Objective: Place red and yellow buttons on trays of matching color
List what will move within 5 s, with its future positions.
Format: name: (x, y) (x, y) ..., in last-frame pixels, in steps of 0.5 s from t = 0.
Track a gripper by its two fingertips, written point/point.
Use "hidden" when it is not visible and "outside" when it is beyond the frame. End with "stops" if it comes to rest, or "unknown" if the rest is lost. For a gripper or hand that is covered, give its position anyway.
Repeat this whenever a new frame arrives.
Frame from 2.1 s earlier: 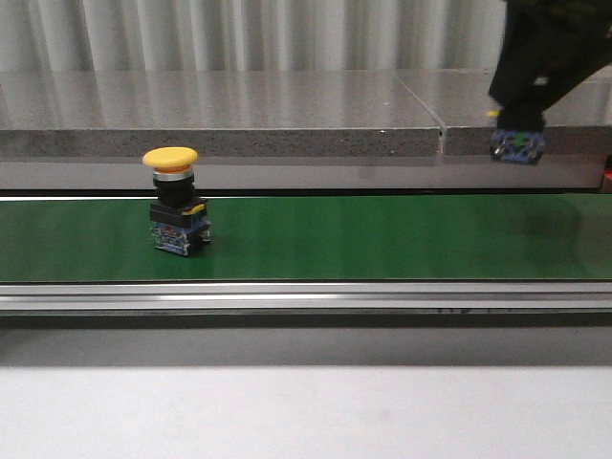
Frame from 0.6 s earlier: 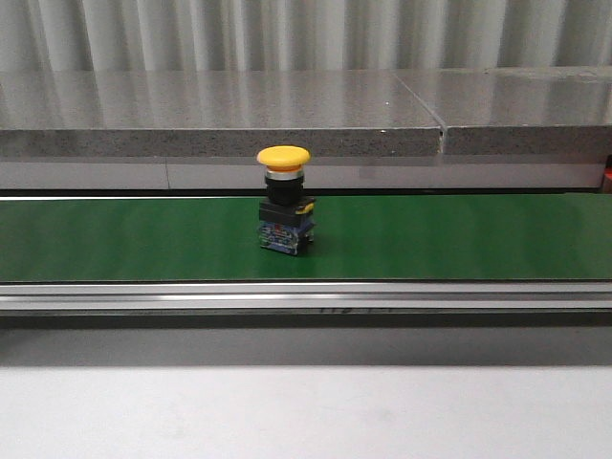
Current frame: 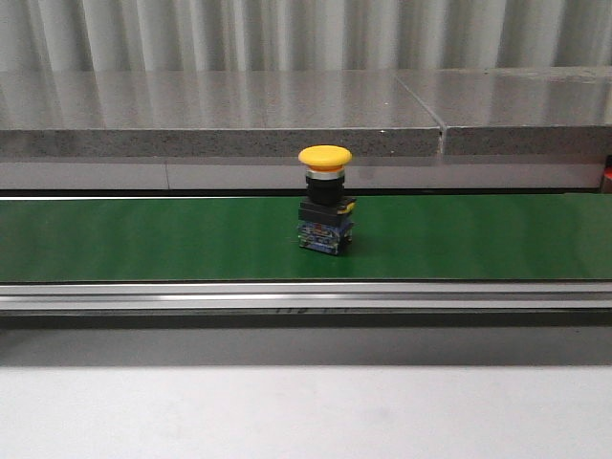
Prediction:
yellow push button: (325, 199) (364, 199) (398, 199) (438, 199) (476, 199) (512, 198) (548, 195) hidden hidden hidden hidden
robot's right gripper: outside outside outside outside (546, 134)/(604, 145) (486, 189)/(540, 193) (511, 192)/(542, 195) outside outside outside outside

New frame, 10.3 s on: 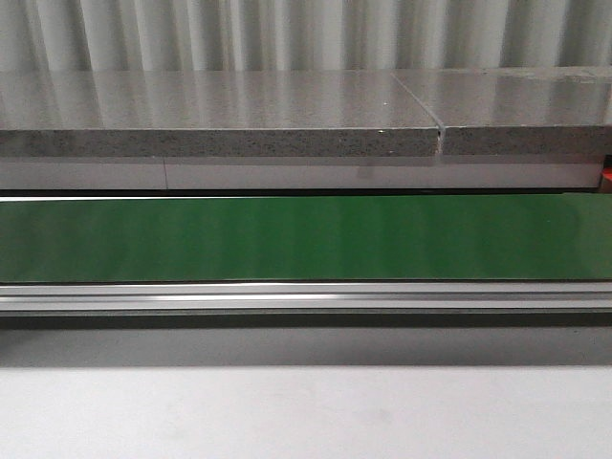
red push button: hidden hidden hidden hidden hidden hidden hidden hidden (19, 194) (45, 194) (78, 193)

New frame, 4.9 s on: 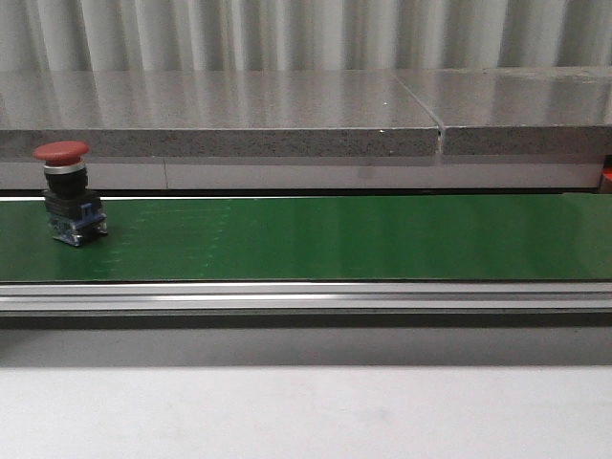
red push button: (71, 193) (107, 193) (143, 192) (177, 192) (209, 192) (242, 192) (278, 191) (313, 191) (347, 191) (383, 191) (418, 190)
yellow push button: hidden hidden hidden hidden hidden hidden hidden hidden (1, 212) (13, 209) (33, 203)

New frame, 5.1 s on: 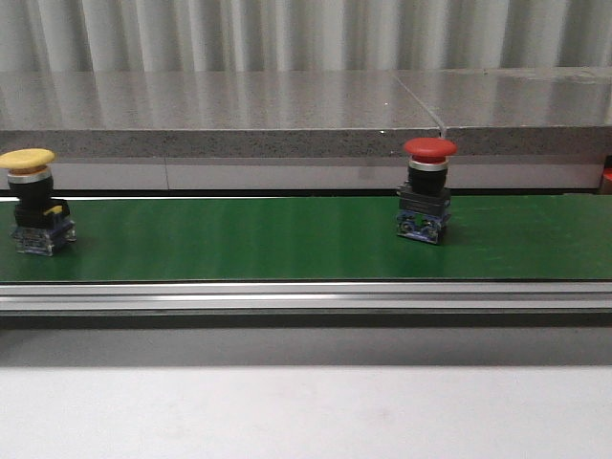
red push button: (426, 190) (464, 190) (501, 190) (539, 189) (577, 188) hidden hidden hidden hidden hidden hidden
yellow push button: (37, 202) (75, 201) (112, 201) (149, 201) (187, 200) (226, 200) (263, 199) (299, 199) (337, 199) (371, 199) (409, 199)
robot's right gripper: outside outside outside outside (591, 163)/outside (585, 172)/outside outside outside outside outside outside

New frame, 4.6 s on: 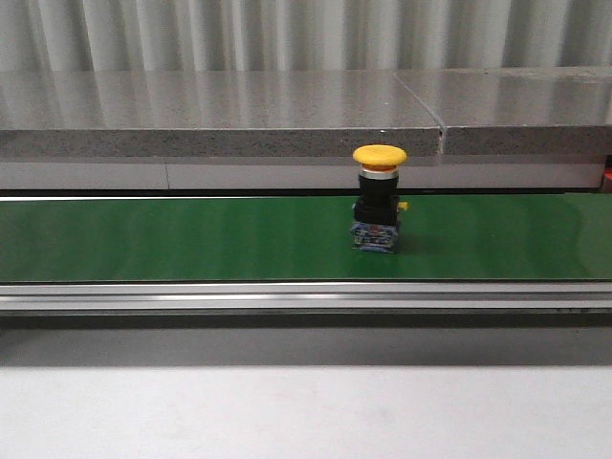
yellow push button: (378, 199) (417, 198) (456, 198) (497, 197) (536, 197) (574, 197) (605, 196) hidden hidden hidden hidden
robot's right gripper: outside outside outside outside outside (601, 173)/outside (587, 173)/outside outside outside outside outside

